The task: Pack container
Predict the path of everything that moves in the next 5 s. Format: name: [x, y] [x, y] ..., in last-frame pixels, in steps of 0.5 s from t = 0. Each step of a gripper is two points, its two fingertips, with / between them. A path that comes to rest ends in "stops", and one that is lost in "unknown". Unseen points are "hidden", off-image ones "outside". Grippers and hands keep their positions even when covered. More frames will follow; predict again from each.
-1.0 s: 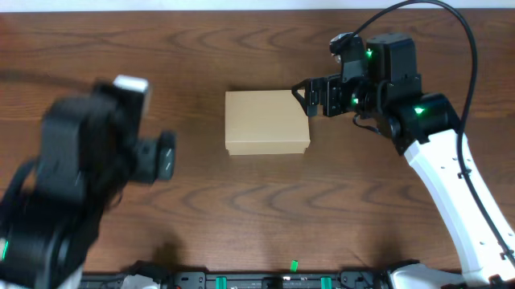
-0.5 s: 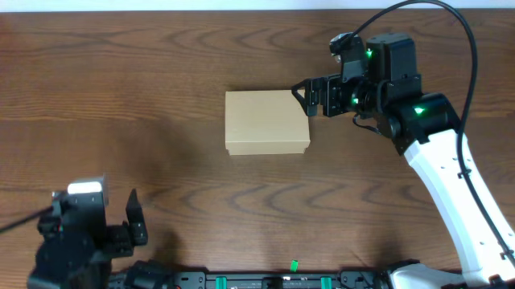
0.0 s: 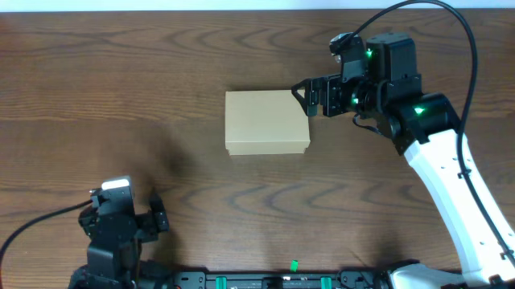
robot's left gripper: [105, 197]/[153, 190] [122, 201]/[164, 195] [134, 186]/[173, 182] [144, 181]/[183, 181] [151, 180]/[190, 183] stops
robot's right gripper: [293, 89]/[330, 82] [293, 89]/[330, 82] [293, 89]/[330, 82] [293, 89]/[330, 82] [293, 89]/[330, 82] [293, 89]/[330, 82] [316, 123]/[355, 109] [319, 185]/[355, 162] [314, 204]/[346, 178] stops

